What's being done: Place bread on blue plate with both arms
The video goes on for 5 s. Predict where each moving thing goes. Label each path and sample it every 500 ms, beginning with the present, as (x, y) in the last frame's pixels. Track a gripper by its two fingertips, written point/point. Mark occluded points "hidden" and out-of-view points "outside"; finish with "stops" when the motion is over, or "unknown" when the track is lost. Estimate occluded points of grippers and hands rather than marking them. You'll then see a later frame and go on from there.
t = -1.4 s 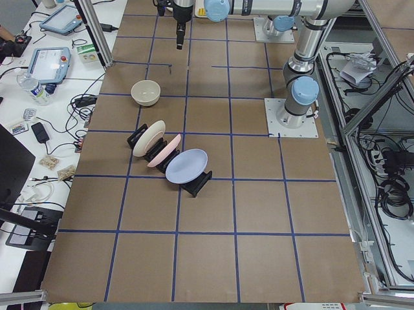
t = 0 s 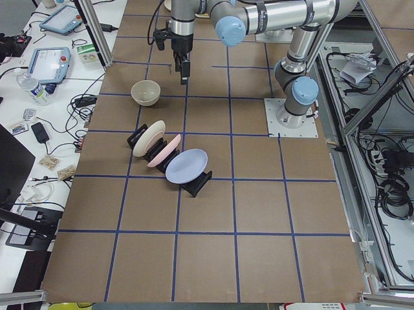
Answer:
blue plate: (186, 166) (186, 166) (186, 166) (186, 166) (186, 166) (186, 166) (186, 166) (187, 166) (196, 157) (198, 128) (196, 88)
yellow ridged bread: hidden hidden hidden (208, 12) (208, 12) (208, 12) (208, 11) (208, 11) (206, 3) hidden hidden
left gripper: (184, 85)/(184, 80) (188, 117)/(189, 113) (192, 150)/(194, 145) (195, 175)/(198, 170) (195, 175)/(199, 170) (196, 176)/(200, 170) (197, 175)/(200, 170) (198, 173)/(200, 170) (207, 164)/(209, 161) (204, 138)/(206, 135) (194, 102)/(196, 100)

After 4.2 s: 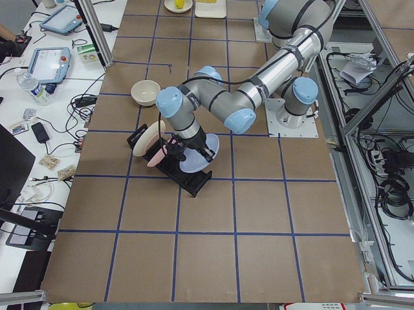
blue plate: (199, 153) (198, 114) (195, 76) (184, 65) (183, 62) (186, 63) stops
yellow ridged bread: (206, 0) hidden hidden (197, 3) (195, 13) (193, 29) (191, 45) (190, 54) (190, 63) stops
left gripper: (210, 161)/(212, 158) (201, 125)/(203, 123) (191, 90)/(193, 88) (182, 78)/(183, 75) (181, 74)/(181, 72) (181, 74)/(182, 72) (172, 73)/(174, 69) (179, 62)/(181, 58) (189, 49)/(190, 46) (192, 49)/(192, 46) (193, 49)/(193, 46)
right gripper: outside outside outside (195, 3)/(195, 1) (194, 13)/(194, 11) (192, 29)/(192, 26) (190, 45)/(190, 43) (189, 54)/(189, 52) (189, 63)/(189, 59) (190, 44)/(190, 41) (191, 34)/(191, 30)

